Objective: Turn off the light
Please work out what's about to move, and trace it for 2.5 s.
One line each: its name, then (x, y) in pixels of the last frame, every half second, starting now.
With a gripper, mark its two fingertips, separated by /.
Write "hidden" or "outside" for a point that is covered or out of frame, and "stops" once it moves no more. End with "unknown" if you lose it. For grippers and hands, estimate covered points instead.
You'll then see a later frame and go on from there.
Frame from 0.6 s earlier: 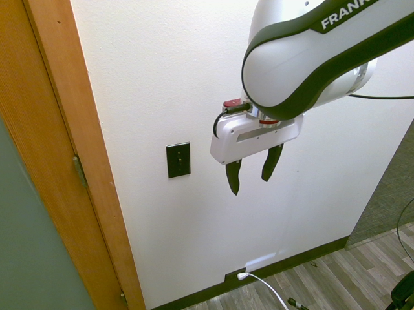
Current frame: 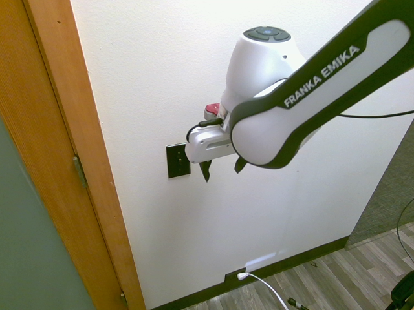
robot gripper: (207, 182)/(237, 174) (180, 171)/(209, 163) (169, 163)/(195, 157) (171, 161)/(190, 157) (175, 160)/(186, 158) (180, 159)/(182, 158)

